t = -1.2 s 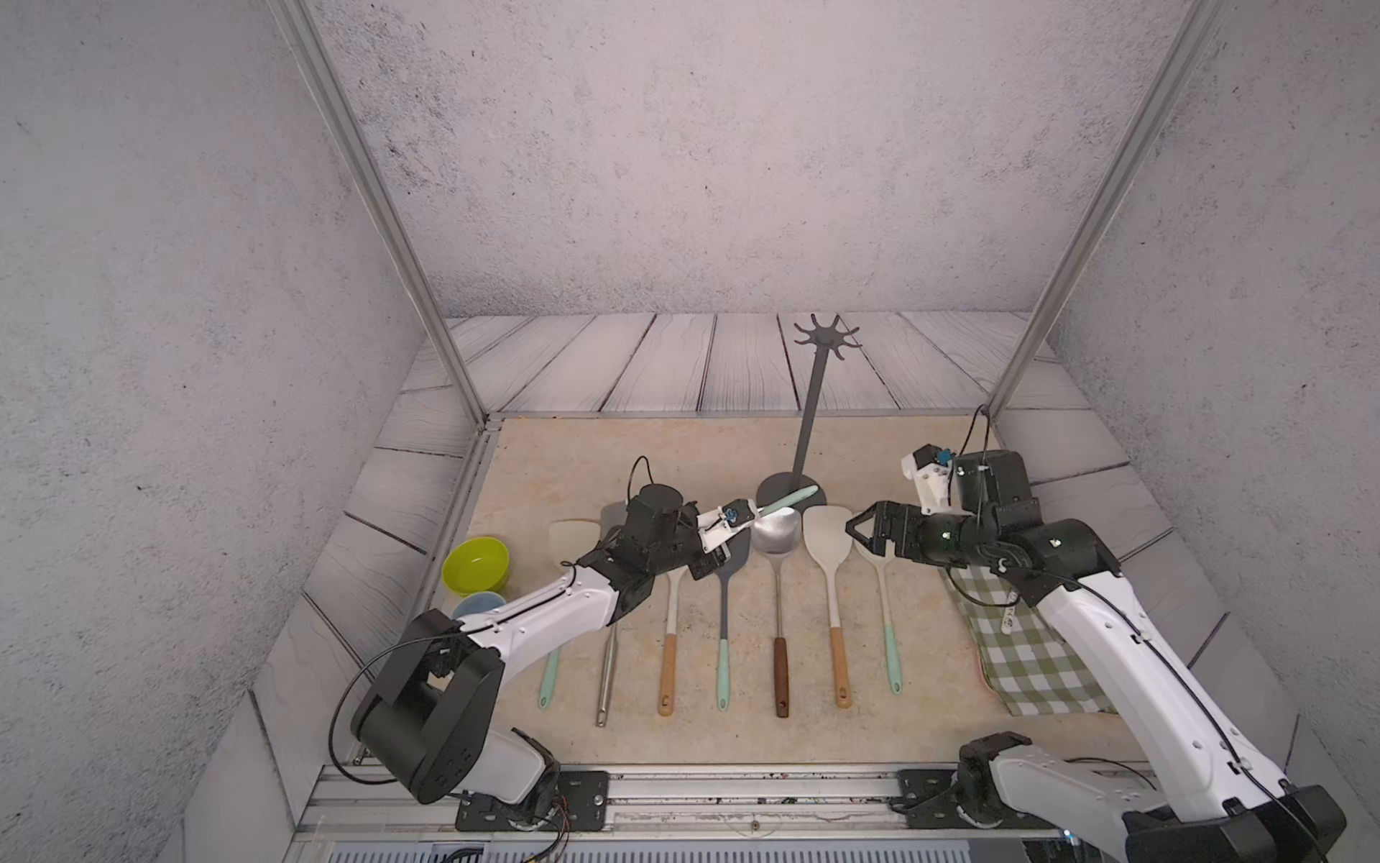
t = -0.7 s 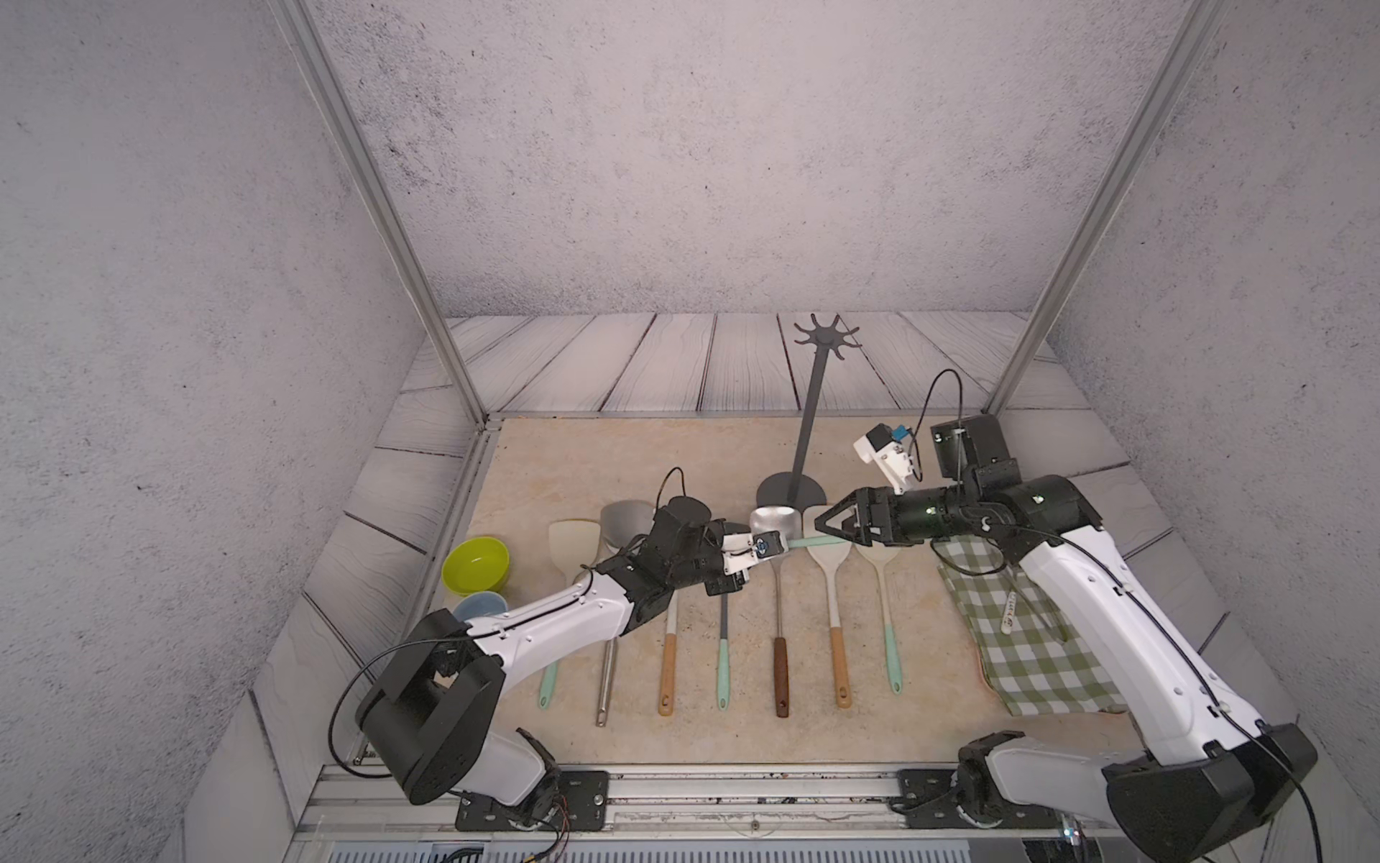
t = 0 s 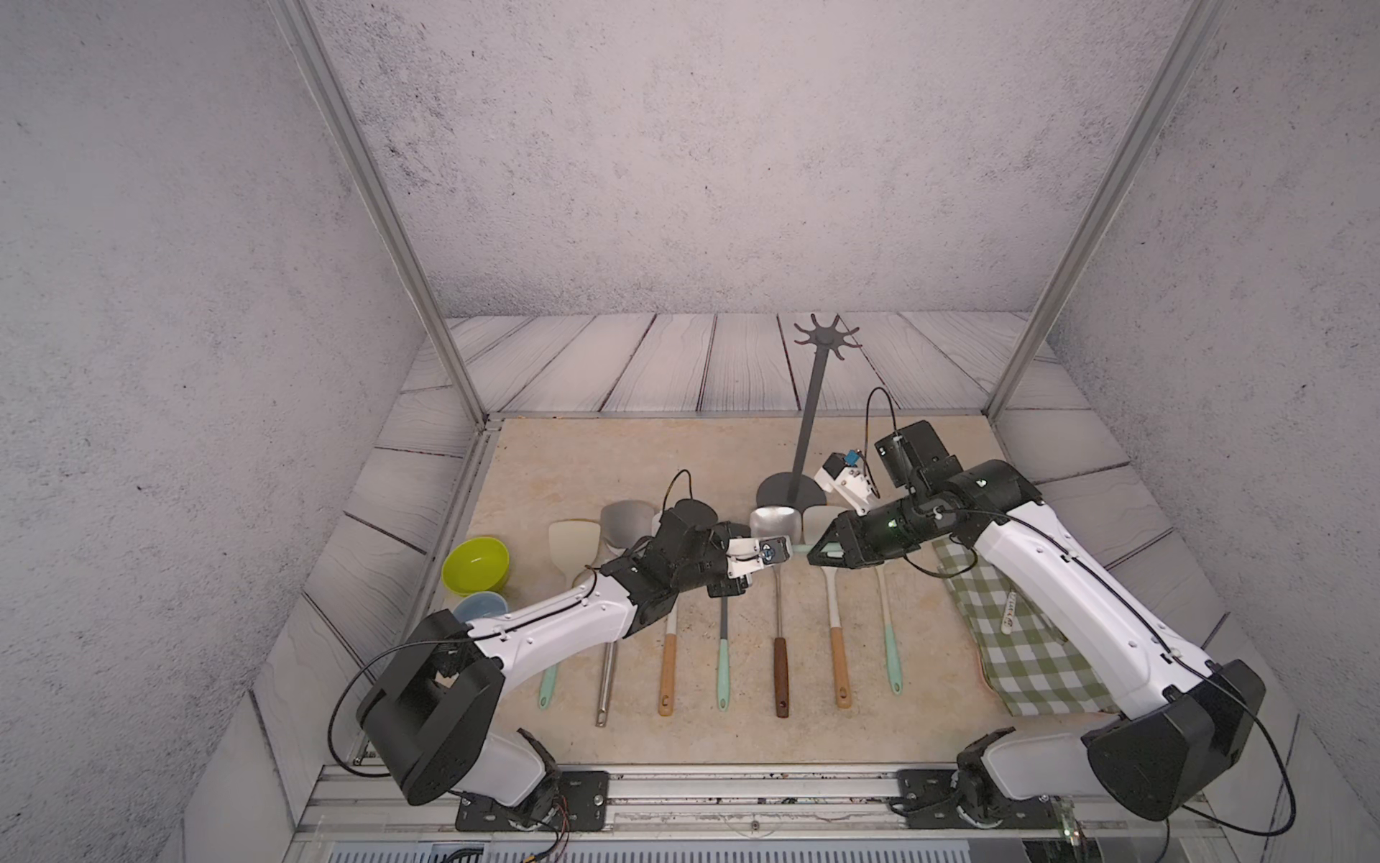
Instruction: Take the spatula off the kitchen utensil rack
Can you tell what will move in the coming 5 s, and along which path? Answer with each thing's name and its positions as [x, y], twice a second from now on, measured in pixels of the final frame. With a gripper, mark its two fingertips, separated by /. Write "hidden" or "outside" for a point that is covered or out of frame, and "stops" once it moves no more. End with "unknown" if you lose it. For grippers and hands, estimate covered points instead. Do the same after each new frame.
dark gray spatula with mint handle: [772, 550] [819, 526] [894, 511] [945, 533] [934, 547] [925, 560] stops
robot's left gripper: [764, 546]/[765, 552] [753, 505]/[773, 558] [687, 479]/[742, 517] [638, 572]/[692, 595] [637, 565]/[692, 587] stops
robot's right gripper: [809, 560]/[815, 559] [839, 555]/[847, 553] [927, 546]/[939, 546] [946, 552]/[957, 554] [939, 562]/[953, 565] [932, 593]/[959, 601] [918, 580]/[945, 588] [927, 598]/[949, 604] [930, 605]/[943, 608] [934, 610]/[943, 612] [930, 593]/[957, 602]

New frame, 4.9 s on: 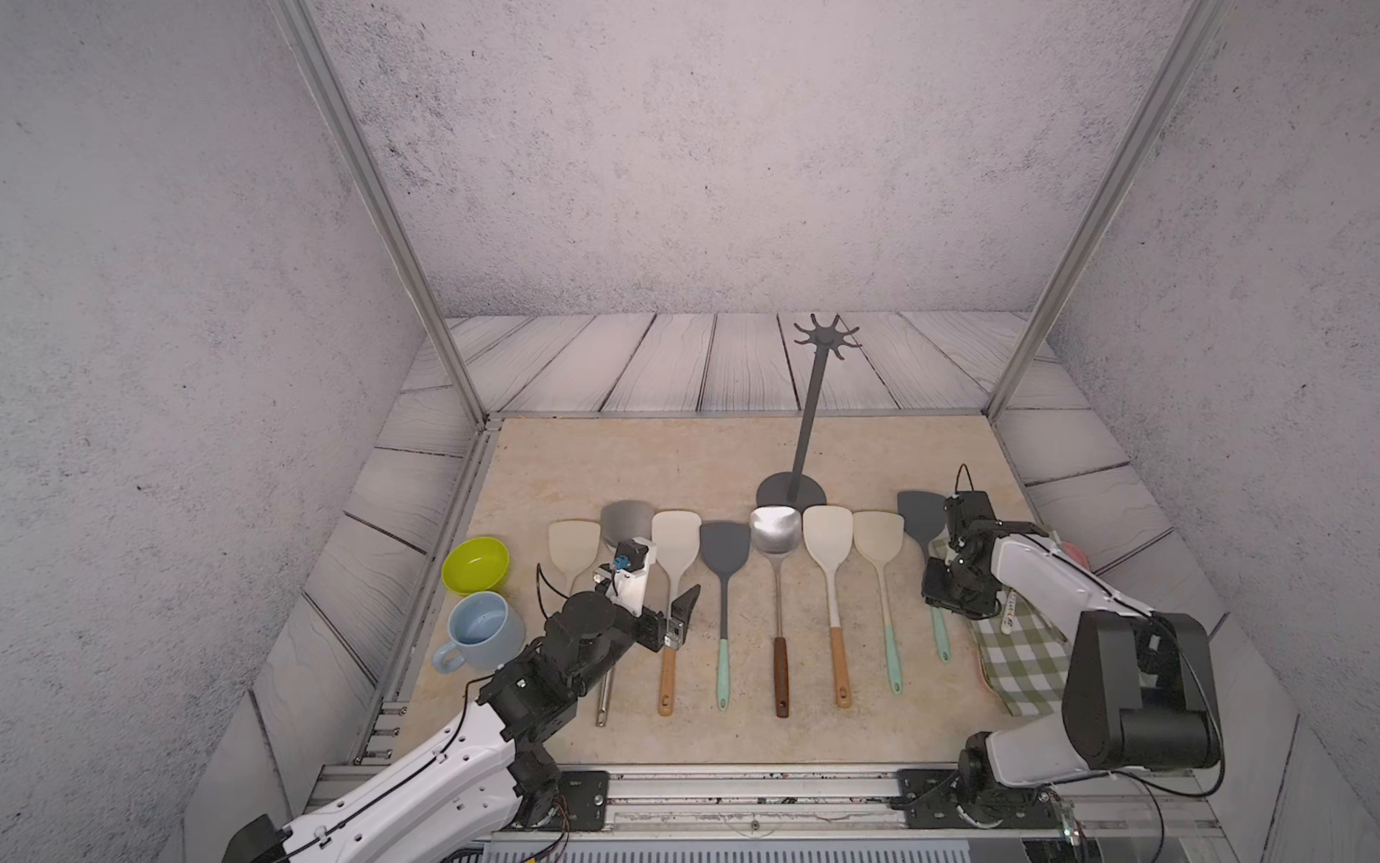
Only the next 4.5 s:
robot's left gripper: [644, 563]/[698, 589] [652, 563]/[701, 598] [617, 556]/[674, 590] [543, 541]/[606, 549] [511, 553]/[568, 544] [532, 534]/[586, 533] stops
robot's right gripper: [932, 602]/[954, 609] [932, 537]/[978, 551] [918, 555]/[969, 558] [911, 533]/[963, 546] [933, 537]/[990, 553] [927, 531]/[984, 544] [914, 533]/[969, 540] [899, 516]/[952, 519] stops

